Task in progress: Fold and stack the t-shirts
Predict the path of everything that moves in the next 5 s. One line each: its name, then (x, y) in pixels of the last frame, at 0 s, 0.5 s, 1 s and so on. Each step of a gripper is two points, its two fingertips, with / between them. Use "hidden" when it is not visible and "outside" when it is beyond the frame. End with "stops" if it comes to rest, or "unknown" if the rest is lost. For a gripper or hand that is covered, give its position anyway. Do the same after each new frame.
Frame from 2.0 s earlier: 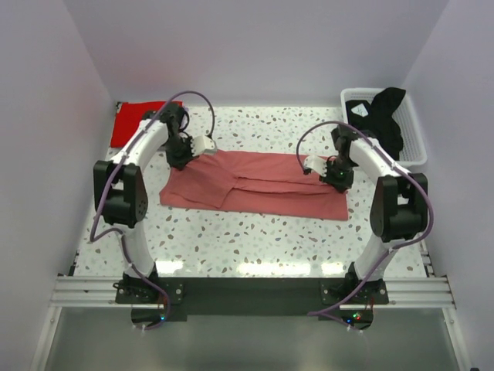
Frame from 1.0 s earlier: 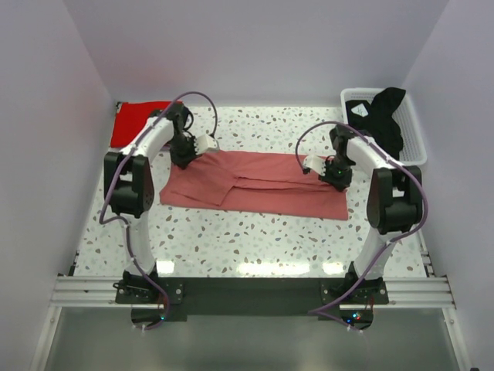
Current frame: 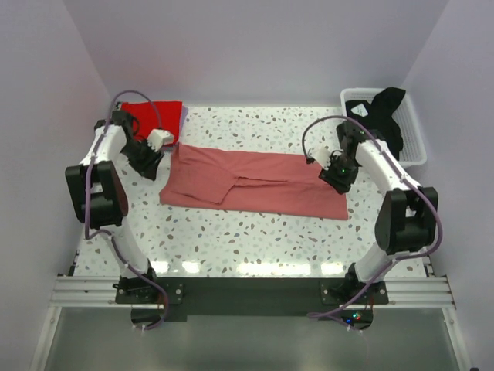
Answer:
salmon pink t-shirt: (254, 183) (254, 183) (256, 191) (256, 195) stops
robot's left gripper: (151, 173)/(157, 179) (162, 197)/(167, 201) (165, 218)/(165, 218) (164, 202)/(169, 207) (173, 207)/(178, 209) (172, 214)/(177, 216) (173, 215)/(177, 216) (173, 212)/(173, 212) (173, 213)/(174, 213) (173, 213)/(174, 213) (172, 208)/(172, 208)
robot's right gripper: (339, 193)/(342, 185) (330, 221)/(333, 215) (339, 220)/(339, 218) (294, 197)/(300, 189) (236, 207)/(244, 205) (224, 216)/(234, 215) (220, 218)/(228, 218) (225, 221)/(234, 221) (219, 219)/(227, 221) (220, 223)/(223, 223) (218, 217)/(219, 217)

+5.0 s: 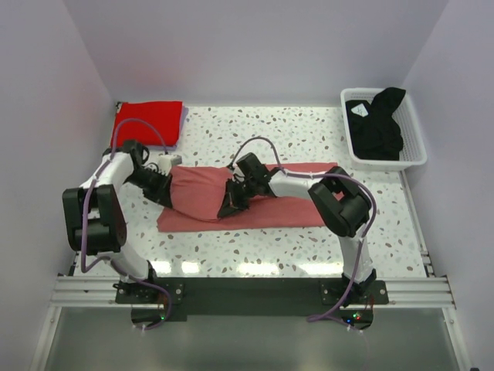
salmon pink t-shirt: (254, 197) (254, 197) (254, 197) (254, 197) (254, 197) (257, 193) (263, 186) (269, 178) (267, 192) (268, 193) (266, 183)
robot's left gripper: (172, 206)/(172, 206) (176, 180)/(177, 180) (176, 195)/(176, 195) (172, 204)/(176, 205) (189, 196)/(191, 197) (187, 201)/(189, 202) (210, 145)/(213, 147) (198, 121)/(207, 127) (197, 161)/(204, 164) (209, 161)/(213, 164) (215, 137)/(224, 143)
robot's right gripper: (219, 216)/(219, 216) (226, 187)/(226, 187) (229, 200)/(229, 200) (230, 210)/(238, 212) (265, 186)/(271, 182) (306, 183)/(310, 178) (322, 185)/(326, 180) (327, 204)/(329, 201) (302, 233)/(303, 230) (309, 214)/(310, 212) (301, 224)/(302, 222)

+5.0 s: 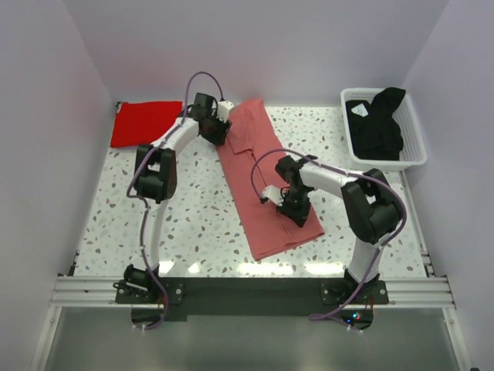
salmon pink t-shirt: (266, 182) (251, 195) (248, 197) (247, 197) (247, 197) (247, 197) (247, 197) (247, 195) (249, 183) (249, 171) (248, 165)
robot's left gripper: (215, 137)/(224, 143) (201, 141)/(210, 148) (198, 189)/(205, 202) (199, 249)/(190, 268) (211, 238)/(199, 256) (224, 257)/(210, 270) (216, 268)/(205, 276) (213, 268)/(213, 268) (218, 226)/(218, 227) (222, 183)/(221, 184) (222, 161)/(221, 162)
robot's right gripper: (300, 226)/(300, 224) (270, 256)/(270, 254) (263, 245)/(262, 228) (287, 288)/(277, 272) (285, 280)/(276, 266) (286, 280)/(279, 270) (283, 275)/(281, 272) (281, 270)/(281, 270) (279, 236)/(279, 236) (278, 195)/(278, 194) (274, 175)/(274, 175)

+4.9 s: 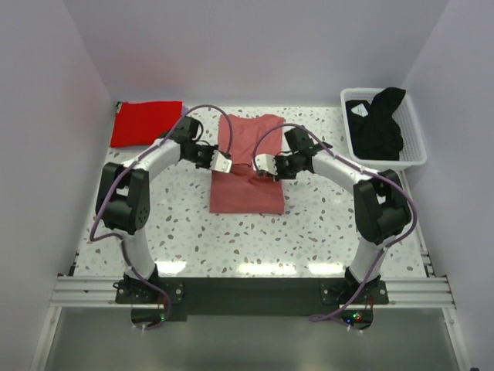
salmon pink t-shirt: (249, 165) (248, 164) (248, 164) (248, 164) (247, 166) (246, 166) (246, 166) (247, 165) (248, 161) (248, 183) (248, 198)
robot's left gripper: (222, 163)/(222, 164) (221, 161)/(221, 162) (210, 148)/(212, 163) (217, 184)/(221, 189) (214, 199)/(217, 199) (201, 185)/(206, 193) (214, 202)/(213, 218) (212, 210)/(212, 211) (212, 178)/(212, 178) (206, 201)/(206, 201) (210, 186)/(210, 186)
robot's right gripper: (274, 176)/(274, 176) (275, 173)/(275, 172) (278, 174)/(279, 159) (267, 188)/(268, 187) (272, 206)/(274, 205) (282, 199)/(285, 190) (277, 218)/(277, 206) (277, 213)/(277, 212) (279, 185)/(279, 185) (289, 212)/(289, 211) (290, 199)/(290, 199)

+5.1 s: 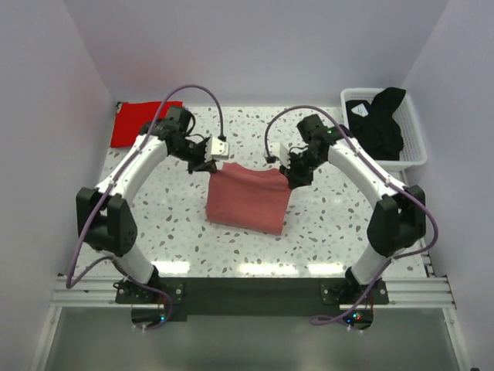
salmon pink t-shirt: (249, 199) (250, 185) (251, 205) (247, 240) stops
robot's left gripper: (216, 171)/(216, 171) (229, 148)/(229, 148) (224, 183)/(224, 183) (212, 211)/(212, 215) (238, 189)/(238, 201) (252, 210)/(251, 219) (251, 220)/(251, 220) (251, 223)/(251, 223) (248, 224)/(248, 225) (250, 217)/(250, 218) (253, 215)/(253, 215)
robot's right gripper: (290, 187)/(290, 187) (290, 170)/(290, 170) (287, 178)/(287, 177) (283, 219)/(283, 215) (269, 190)/(270, 189) (267, 190)/(268, 190) (264, 190)/(264, 190) (250, 203)/(250, 203) (252, 205)/(252, 205) (251, 220)/(251, 220) (252, 224)/(252, 224)

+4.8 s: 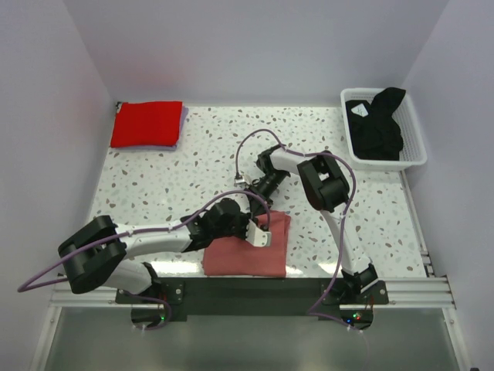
salmon pink t-shirt: (247, 243) (248, 241) (249, 238) (249, 234) (250, 230) (250, 230) (250, 230) (250, 228) (251, 220) (251, 204) (251, 198)
robot's left gripper: (252, 217)/(252, 217) (255, 212)/(255, 213) (259, 207)/(259, 207) (252, 198)/(251, 211) (224, 189)/(226, 206) (221, 183)/(225, 195) (220, 193)/(222, 201) (217, 197)/(218, 200) (214, 193)/(214, 193) (216, 175)/(216, 175) (218, 168)/(226, 175)
robot's right gripper: (252, 224)/(252, 224) (252, 224)/(253, 224) (253, 224)/(253, 224) (254, 214)/(255, 213) (261, 189)/(264, 183) (285, 197)/(290, 191) (282, 202)/(286, 196) (284, 203)/(284, 202) (291, 195)/(291, 195) (288, 180)/(288, 180) (273, 175)/(283, 167)

